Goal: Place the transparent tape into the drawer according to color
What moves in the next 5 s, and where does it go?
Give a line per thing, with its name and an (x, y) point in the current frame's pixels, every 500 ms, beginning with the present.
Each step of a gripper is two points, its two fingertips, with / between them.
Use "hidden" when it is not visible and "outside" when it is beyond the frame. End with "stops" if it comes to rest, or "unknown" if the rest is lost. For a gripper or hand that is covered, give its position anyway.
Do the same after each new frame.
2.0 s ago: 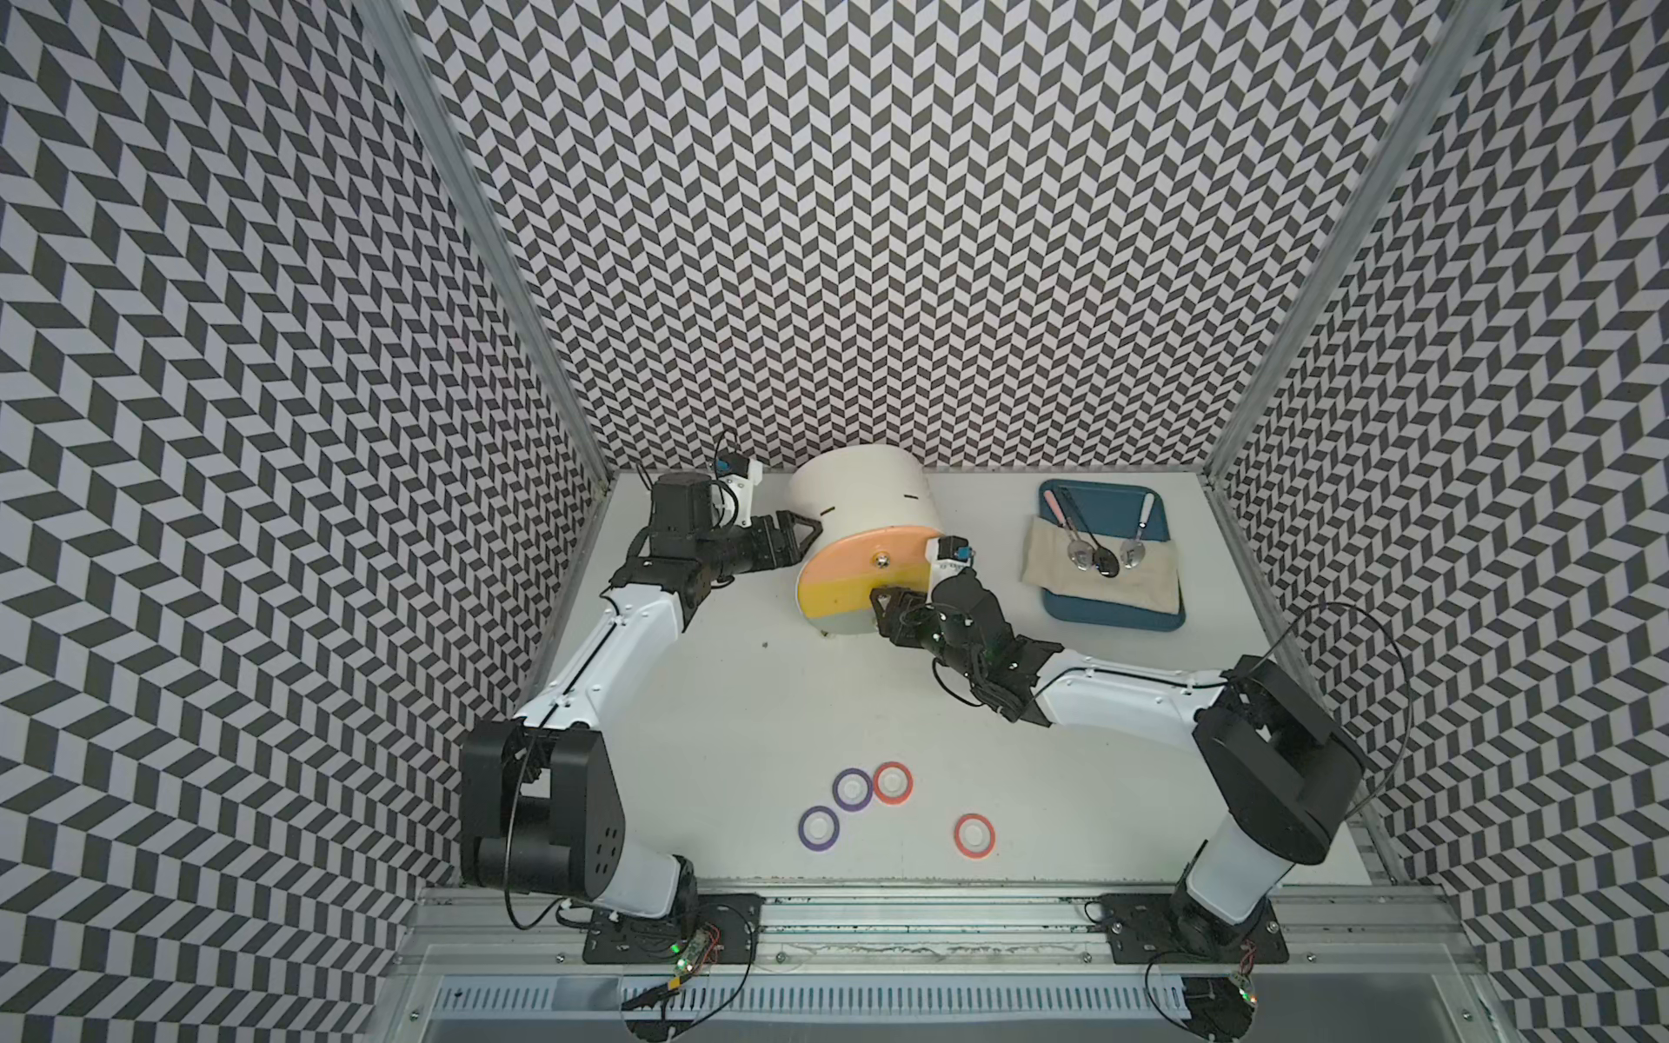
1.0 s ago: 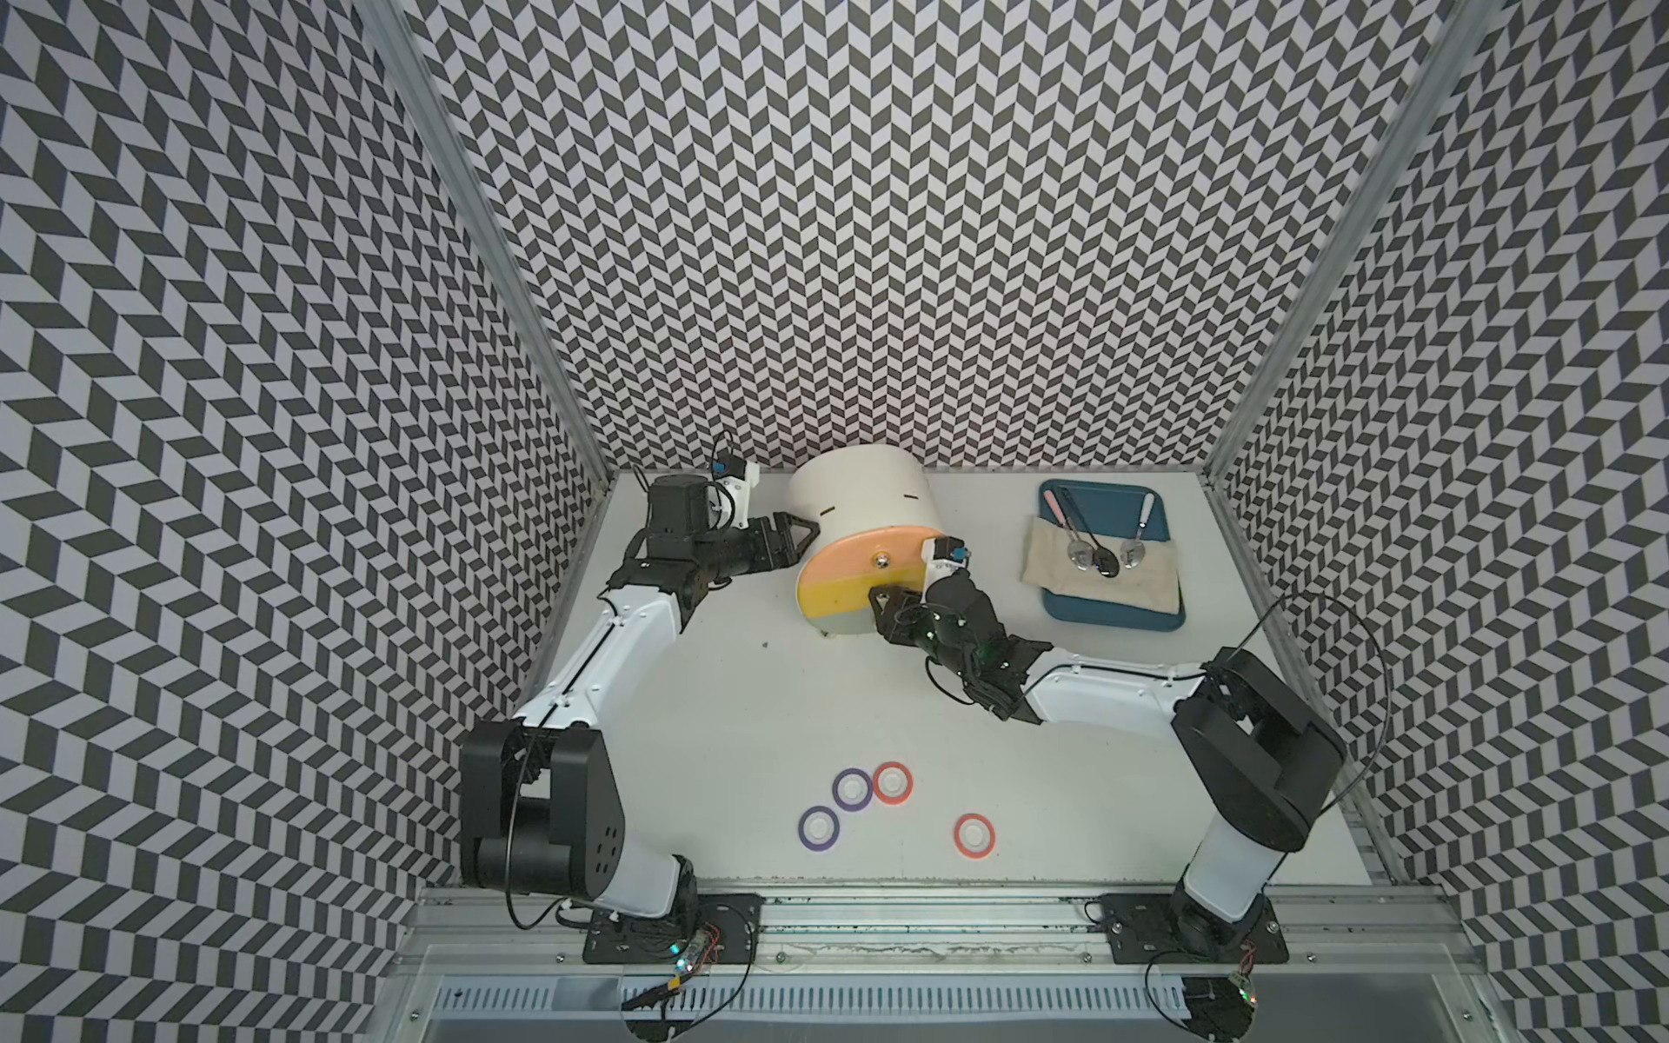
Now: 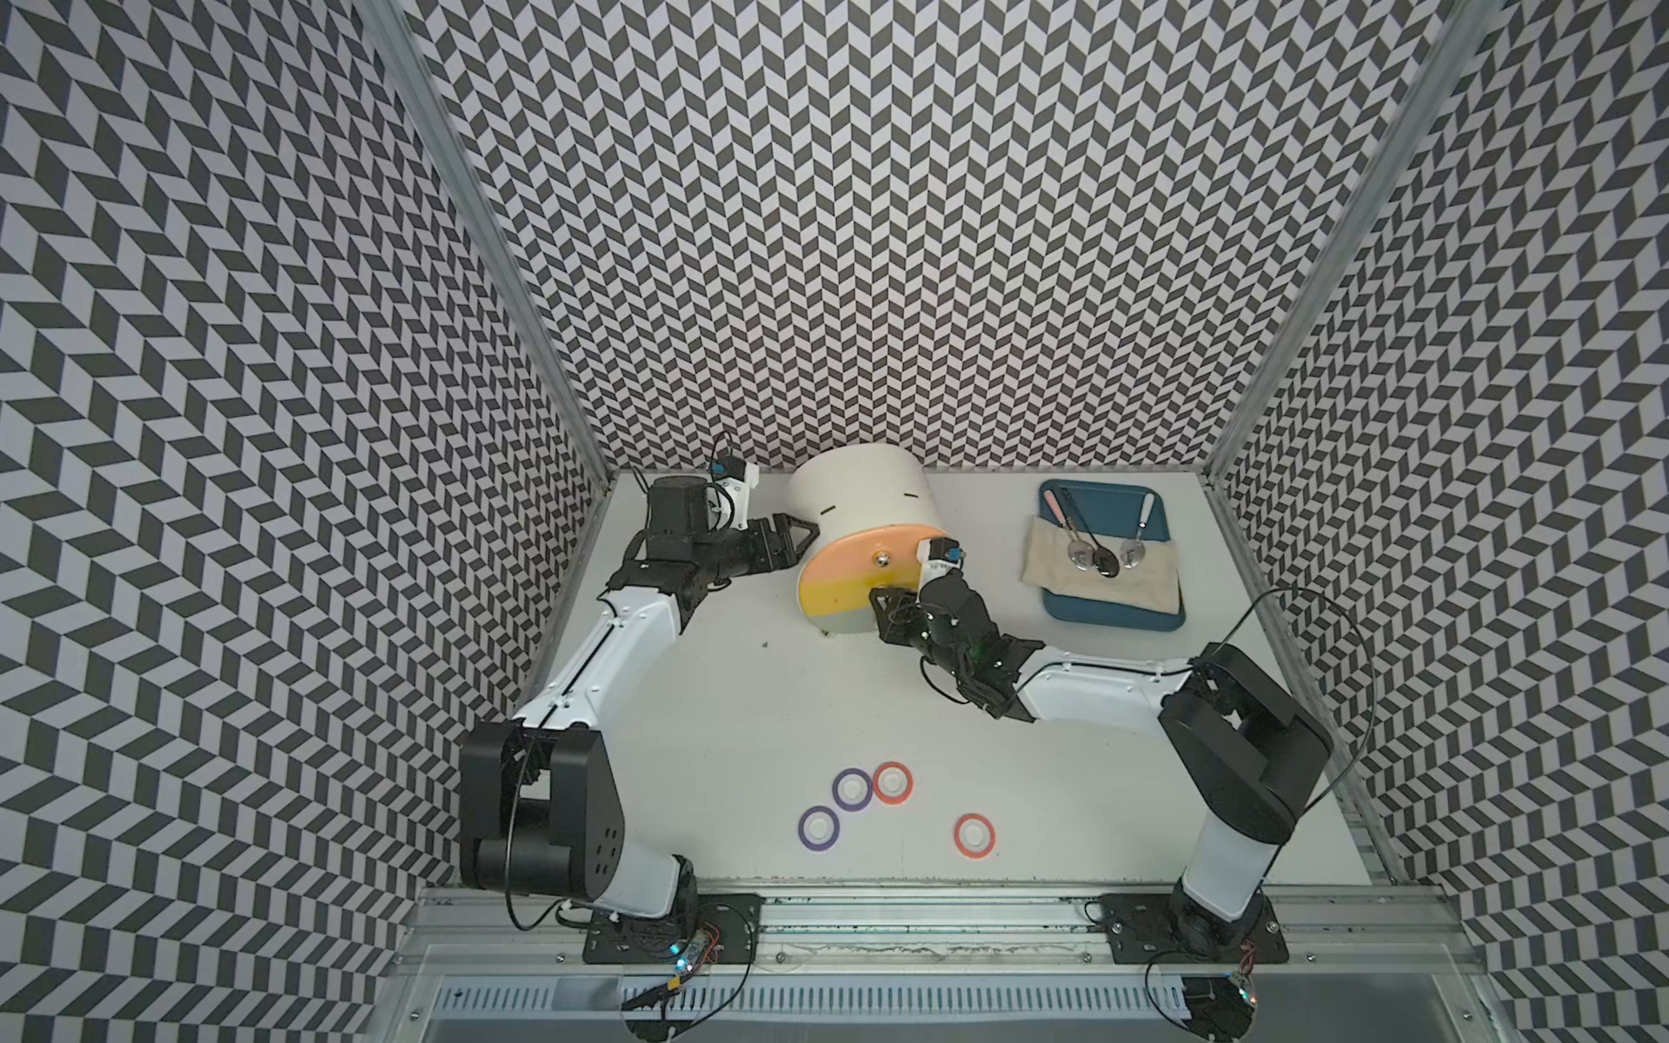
yellow drawer: (874, 574) (876, 581) (882, 600) (886, 609) stops
robot's left gripper: (782, 537)/(818, 530) (782, 537)/(818, 530) (782, 538)/(818, 531) (782, 538)/(818, 531) (782, 538)/(818, 531) (782, 539)/(819, 532) (762, 544)/(806, 535) (747, 579)/(793, 569) (744, 590)/(790, 579) stops
robot's right gripper: (873, 592)/(885, 595) (878, 602)/(889, 604) (883, 631)/(895, 633) (885, 641)/(898, 643) (885, 649)/(898, 650) (871, 657)/(914, 657) (898, 731)/(953, 711) (950, 785)/(995, 761) (970, 823)/(1004, 799) (978, 834)/(1004, 814) (978, 840)/(992, 828)

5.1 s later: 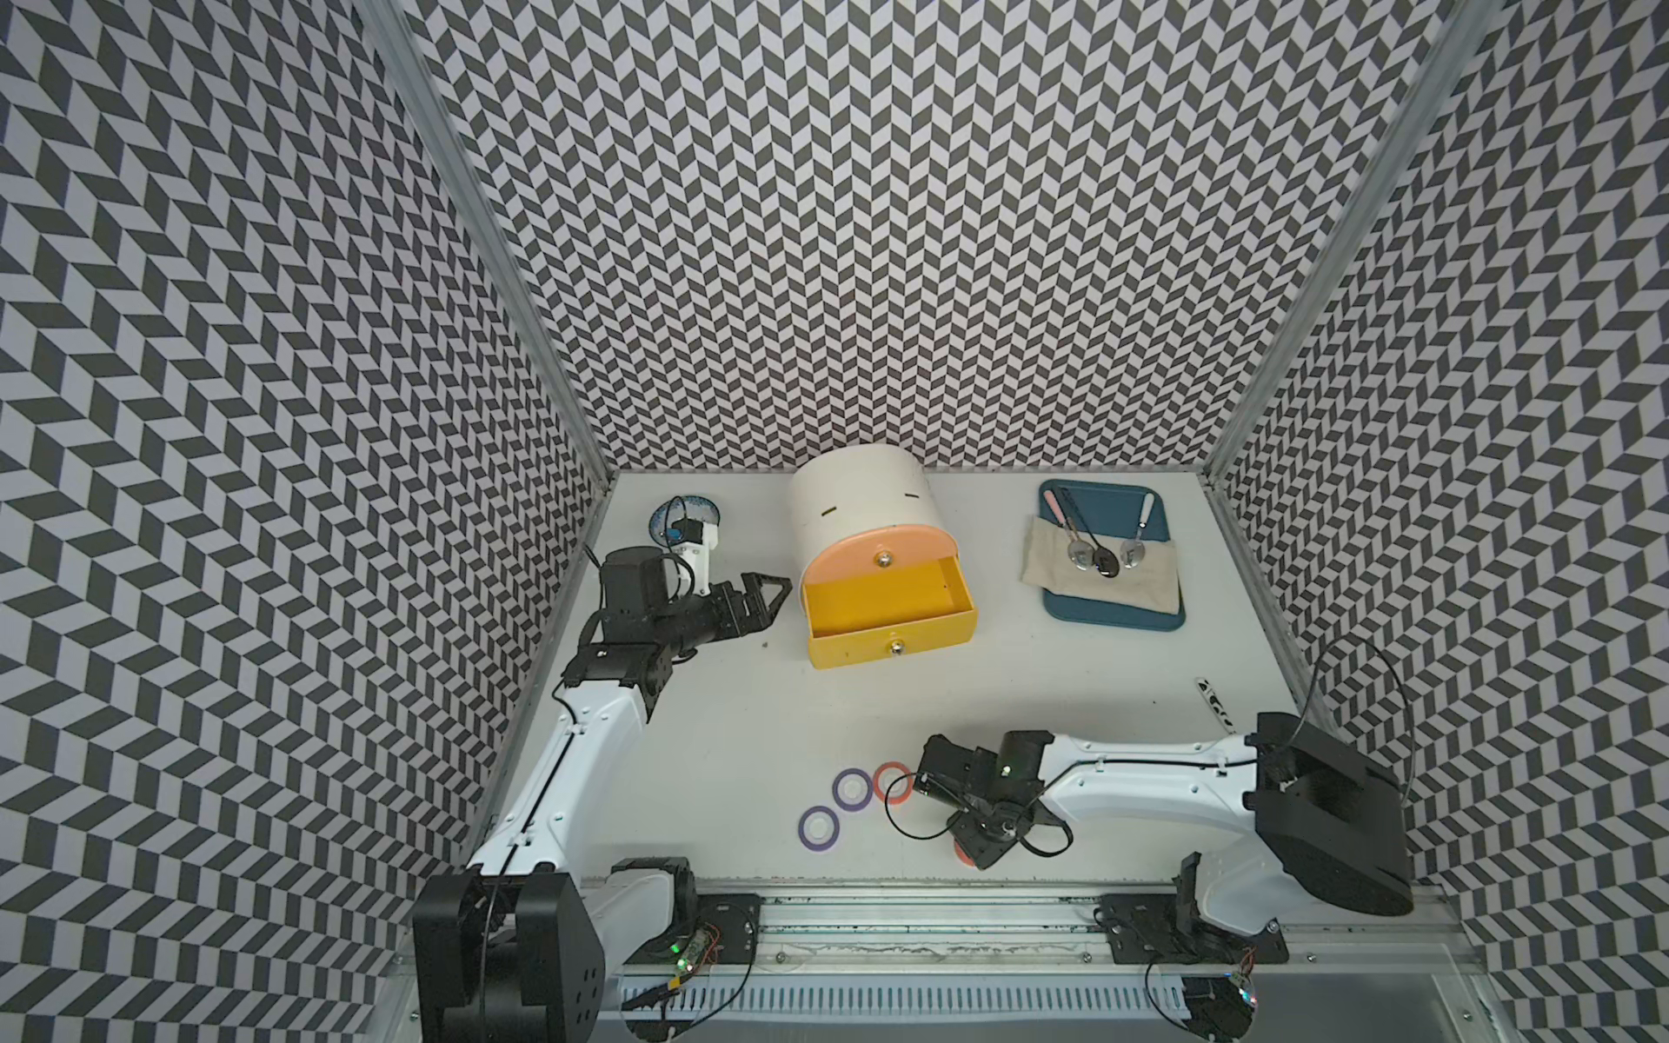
red tape ring: (973, 842) (973, 842) (962, 827) (951, 780) (934, 688) (923, 612) (913, 608) hidden (905, 615) stops
robot's right gripper: (979, 840)/(989, 831) (980, 839)/(988, 831) (970, 819)/(978, 812) (960, 779)/(968, 773) (943, 671)/(952, 667) (928, 595)/(938, 592) (911, 597)/(934, 589) (888, 611)/(938, 592) (876, 765)/(922, 723) (884, 835)/(914, 784) (870, 834)/(894, 781)

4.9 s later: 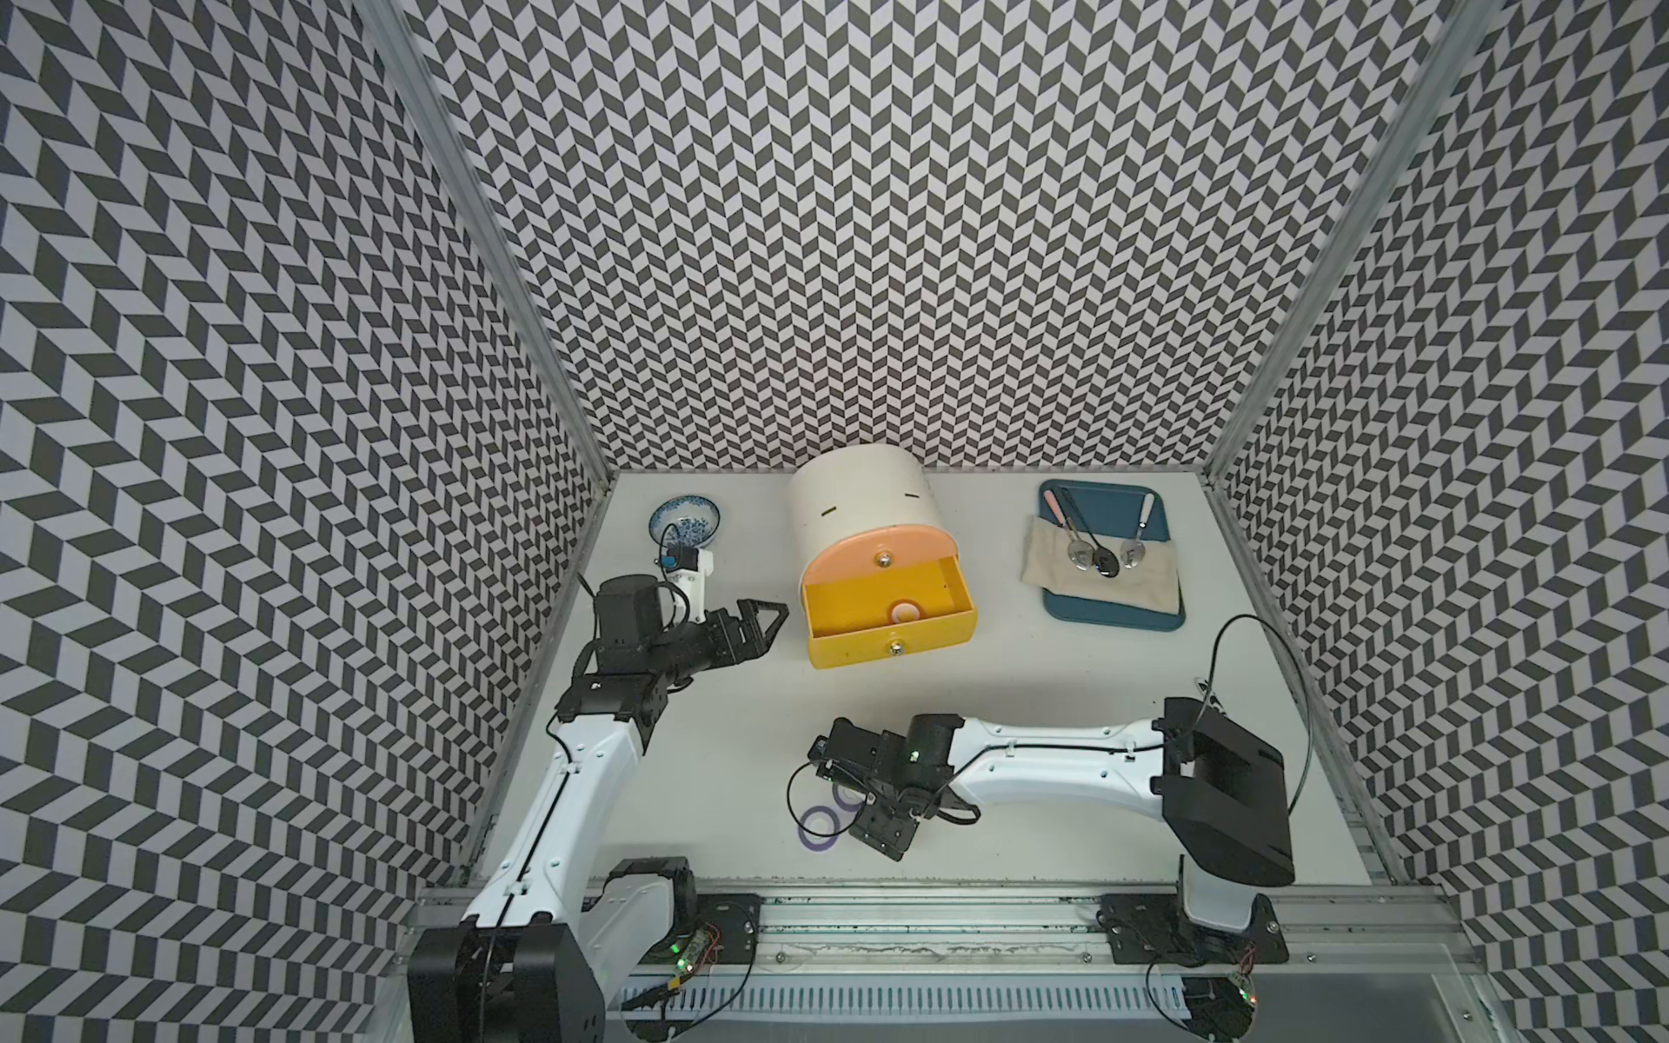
robot's right gripper: (873, 835)/(898, 782) (871, 828)/(894, 776) (874, 828)/(895, 777) (878, 833)/(898, 784) (885, 839)/(904, 791) (885, 846)/(903, 795) (890, 847)/(906, 797) (889, 840)/(900, 809) (892, 830)/(896, 818) (892, 813)/(897, 802) (873, 762)/(879, 752)

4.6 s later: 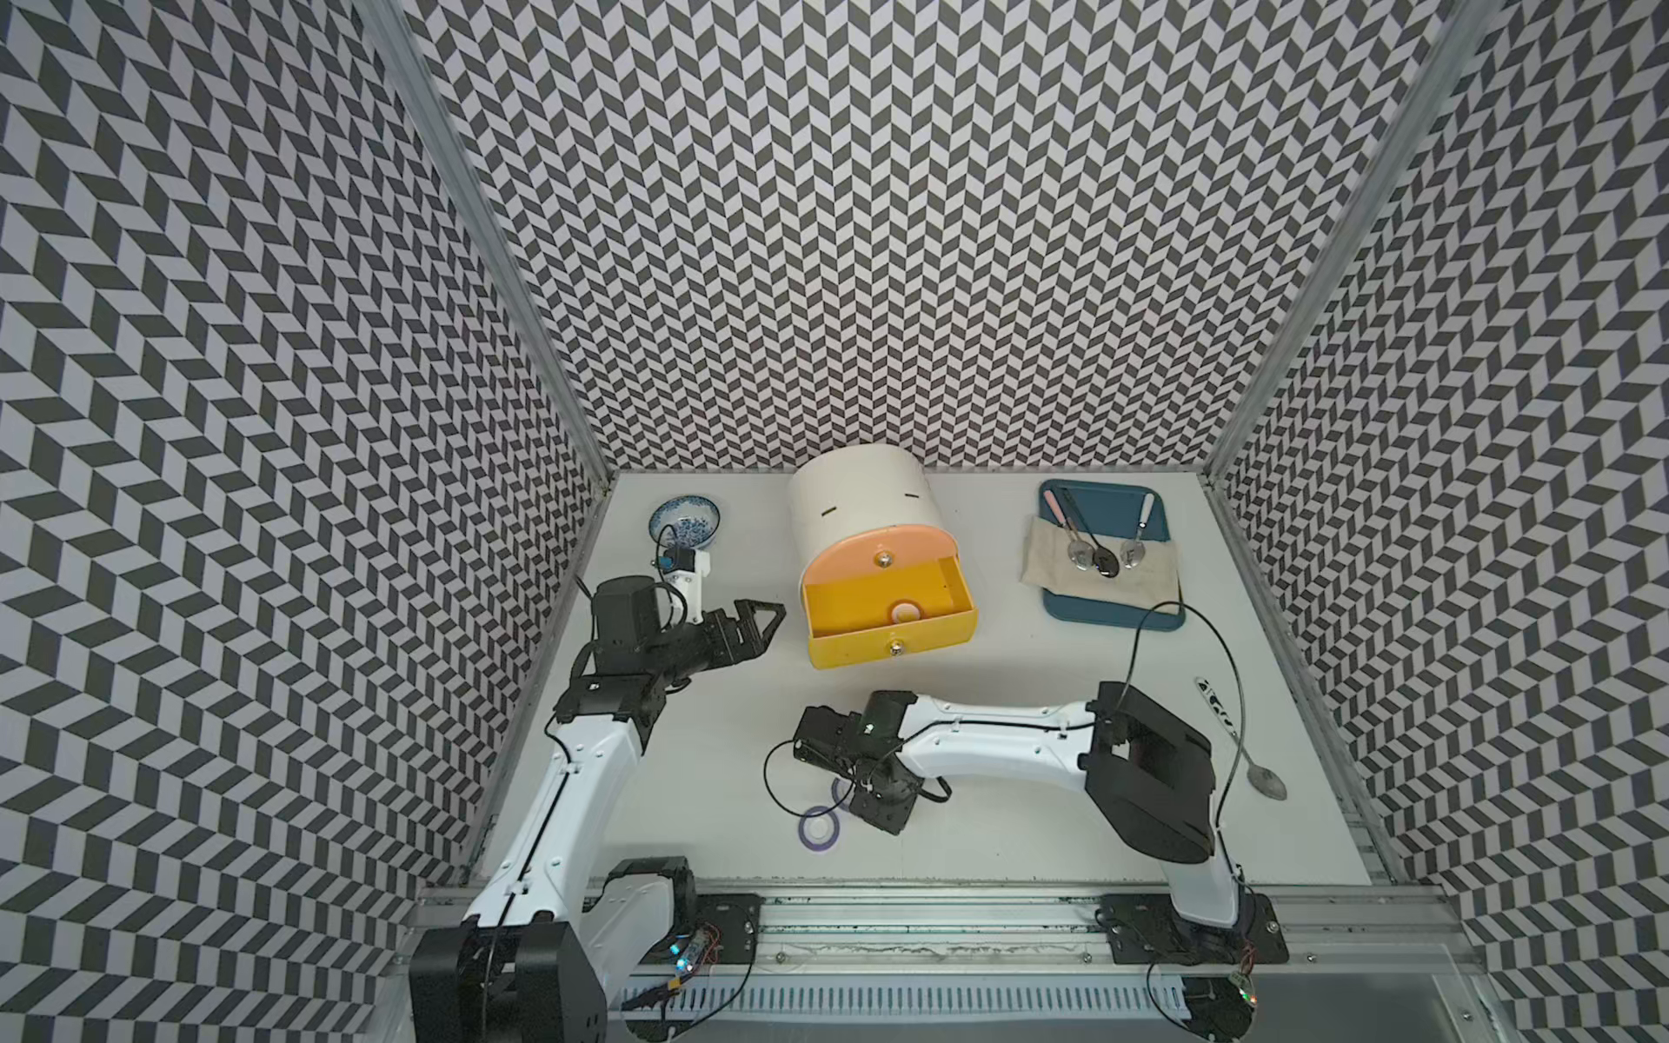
robot's left gripper: (736, 622)/(782, 610) (736, 622)/(782, 610) (737, 622)/(783, 610) (737, 622)/(783, 610) (738, 606)/(783, 593) (769, 552)/(816, 543) (782, 531)/(824, 522) stops
robot's right gripper: (891, 804)/(896, 794) (873, 746)/(880, 736) (871, 637)/(880, 630) (872, 593)/(880, 587) (863, 604)/(887, 589) (876, 637)/(923, 610) (885, 676)/(934, 657) (880, 649)/(923, 638) (877, 646)/(918, 637) (871, 624)/(912, 616) (859, 610)/(900, 602)

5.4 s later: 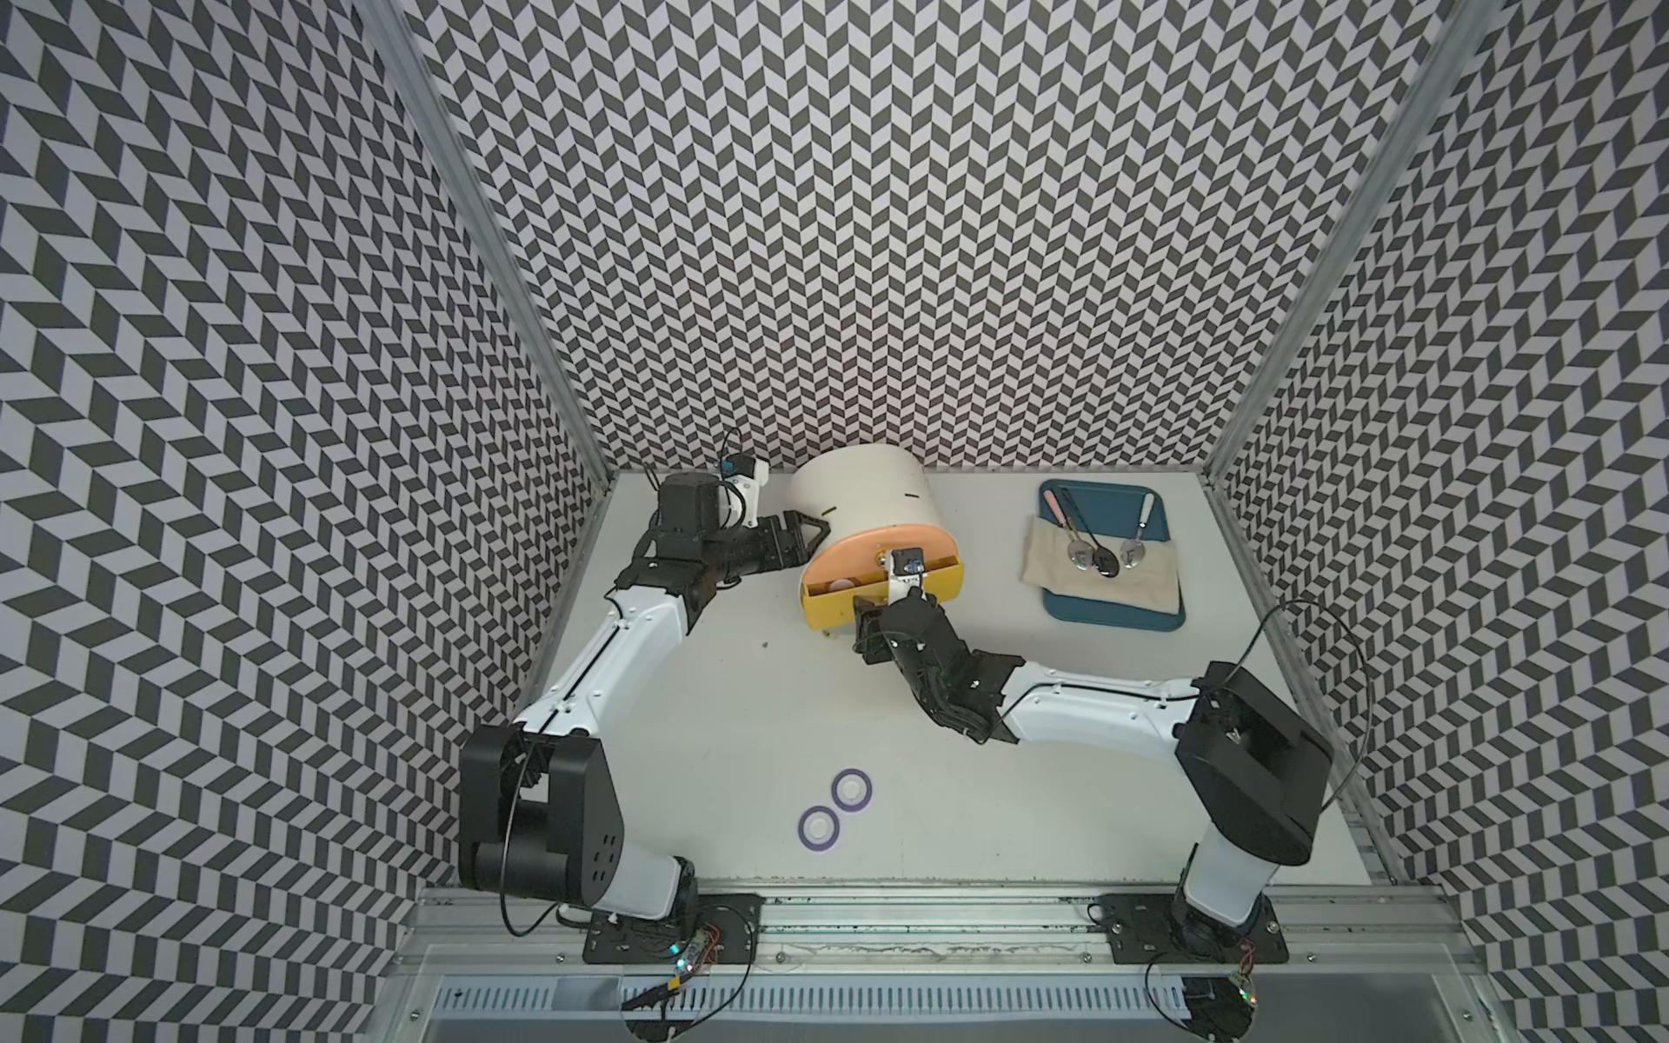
robot's right gripper: (856, 599)/(897, 593) (854, 591)/(895, 586) (847, 584)/(890, 579) (862, 612)/(909, 608) (867, 639)/(900, 640) (868, 635)/(896, 636) (868, 623)/(894, 623) (868, 619)/(889, 619) (873, 620)/(886, 620) (874, 626)/(886, 626) (882, 662)/(895, 661)

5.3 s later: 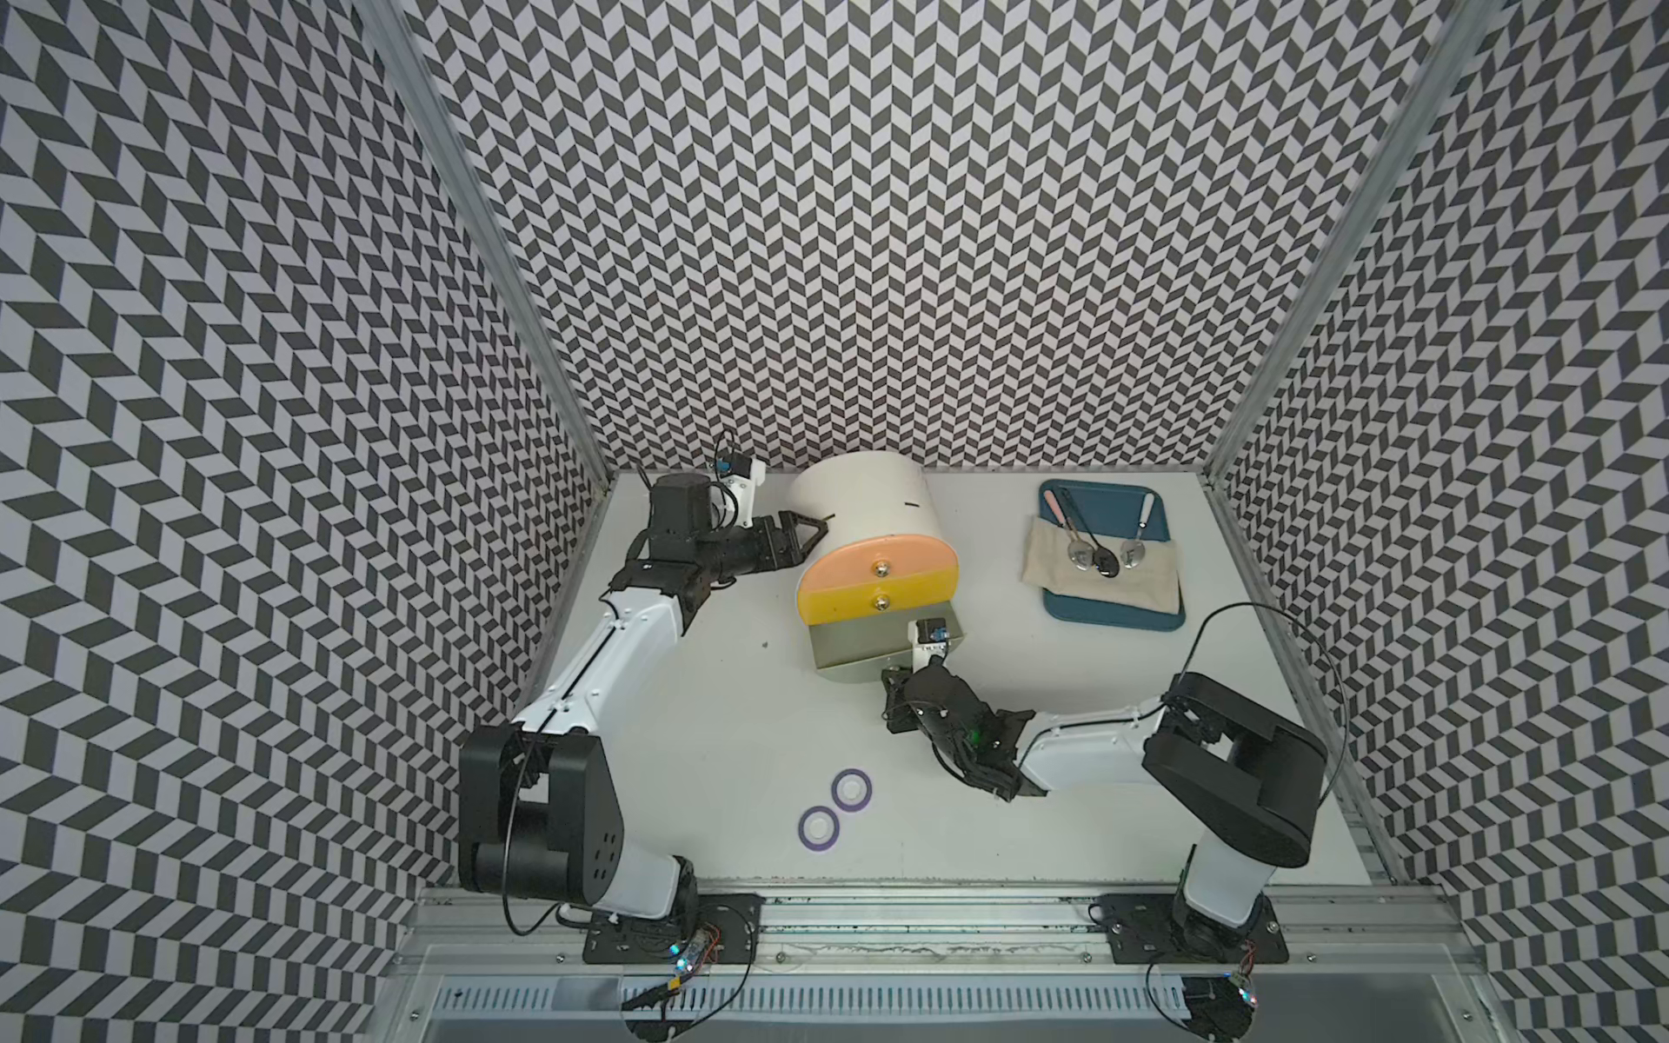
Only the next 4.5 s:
robot's left gripper: (791, 534)/(827, 527) (787, 533)/(827, 527) (763, 579)/(813, 574) (814, 682)/(872, 686) (836, 759)/(889, 770) (832, 768)/(872, 778) (829, 771)/(859, 778) (830, 782)/(855, 788) stops
robot's right gripper: (884, 674)/(898, 672) (867, 678)/(905, 670) (864, 702)/(922, 681) (895, 714)/(951, 689) (940, 721)/(995, 700) (956, 724)/(1010, 705) stops

